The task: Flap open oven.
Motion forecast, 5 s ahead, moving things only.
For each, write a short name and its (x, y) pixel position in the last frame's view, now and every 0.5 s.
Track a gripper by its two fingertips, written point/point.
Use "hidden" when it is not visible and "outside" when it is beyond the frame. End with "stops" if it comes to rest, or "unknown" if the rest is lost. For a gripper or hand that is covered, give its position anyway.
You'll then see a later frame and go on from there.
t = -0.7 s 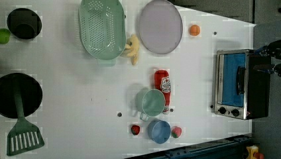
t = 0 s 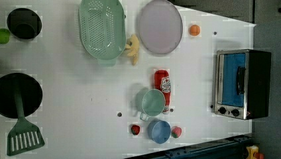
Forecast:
blue toaster oven door: (234, 80) (234, 80) (234, 80) (234, 80) (234, 80) (234, 80) (233, 80) (230, 80) (221, 79) (212, 79) (210, 79)
robot gripper: outside outside outside (263, 83)/(263, 85) (254, 82)/(254, 85) (244, 82)/(244, 84) (240, 81)/(240, 84) (232, 81)/(232, 83) (217, 80)/(217, 83) (205, 80)/(205, 82) (202, 77)/(202, 80)

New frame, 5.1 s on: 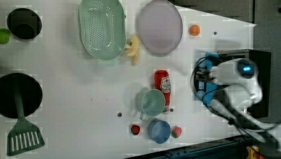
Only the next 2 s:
robot gripper: (202, 76)/(202, 79) (226, 61)/(226, 64) (238, 67)/(239, 70) (251, 73)/(252, 76) (263, 79)/(265, 82)

